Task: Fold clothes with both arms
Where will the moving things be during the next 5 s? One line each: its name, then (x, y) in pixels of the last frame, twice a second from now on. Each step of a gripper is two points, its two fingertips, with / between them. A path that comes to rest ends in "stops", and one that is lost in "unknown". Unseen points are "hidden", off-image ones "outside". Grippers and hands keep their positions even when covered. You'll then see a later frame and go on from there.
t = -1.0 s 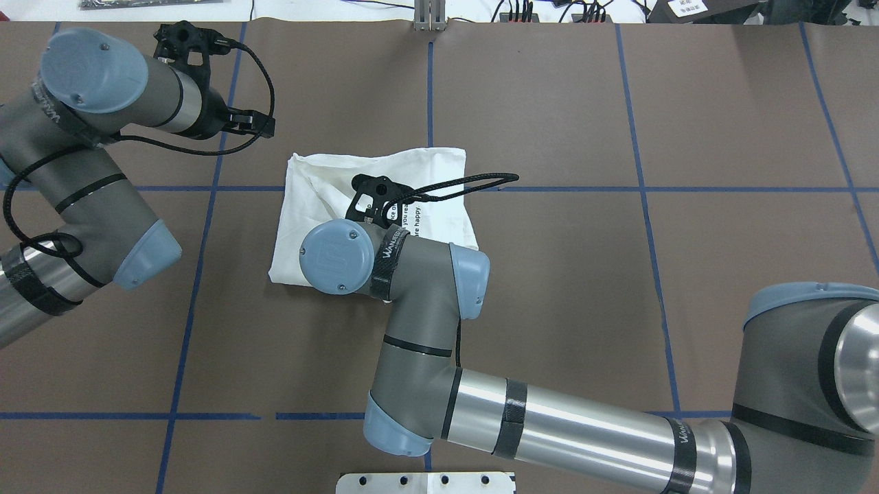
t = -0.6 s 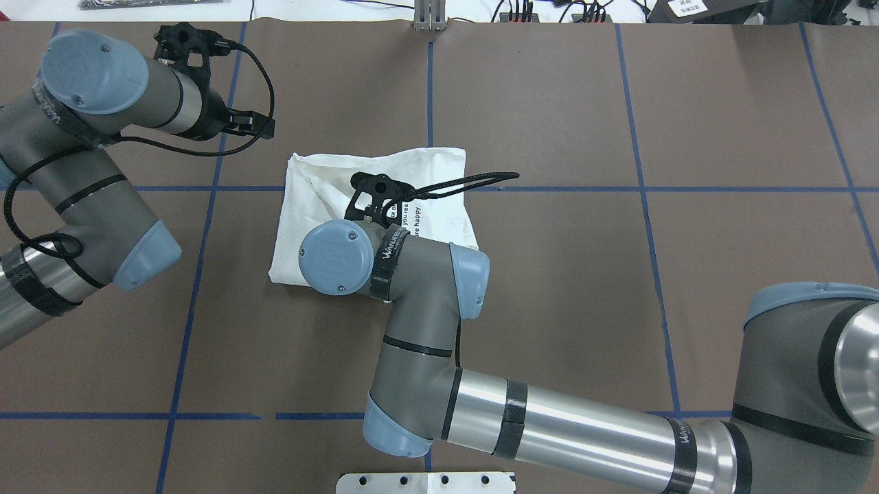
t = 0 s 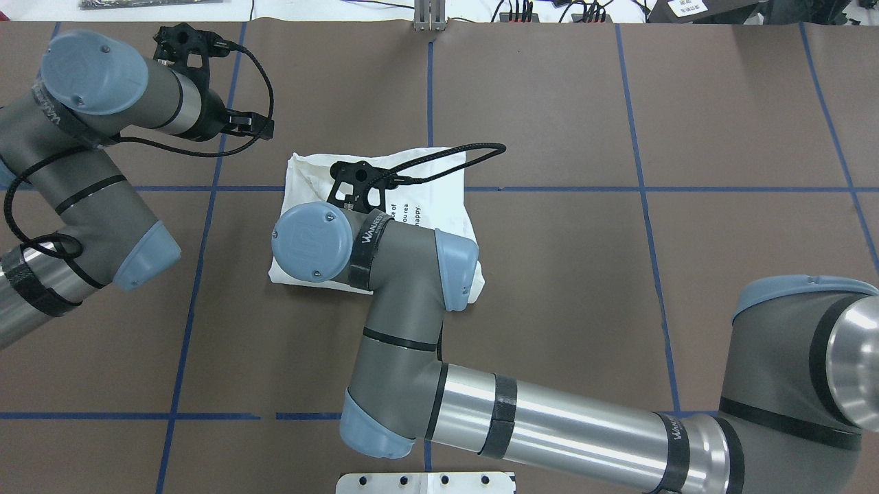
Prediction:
robot's left gripper: (216, 127)/(267, 134) (207, 120)/(258, 129) (190, 113)/(242, 125) (187, 111)/(239, 123) (184, 108)/(236, 120) (183, 107)/(235, 119) (182, 108)/(234, 119) (181, 111)/(233, 121) (179, 112)/(231, 123) (180, 111)/(232, 122) (165, 118)/(217, 132)
robot's right gripper: (373, 240)/(382, 241) (352, 248)/(400, 242) (337, 239)/(389, 224) (356, 266)/(396, 237) (359, 286)/(391, 257) (368, 288)/(393, 262) (385, 258)/(386, 257) (404, 203)/(404, 202) (412, 177)/(420, 169) (412, 156)/(450, 128) (435, 123)/(481, 96)

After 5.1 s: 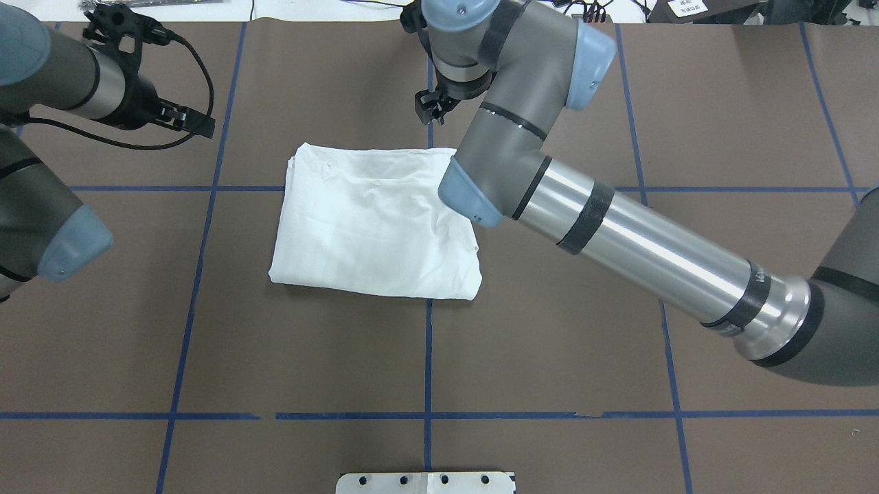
robot's left gripper: (154, 115)/(207, 131) (2, 100)/(61, 122) outside outside outside outside outside outside outside stops
robot's right gripper: (442, 118)/(490, 92) (573, 110)/(626, 91) (757, 162)/(806, 135) outside outside outside outside outside outside outside outside

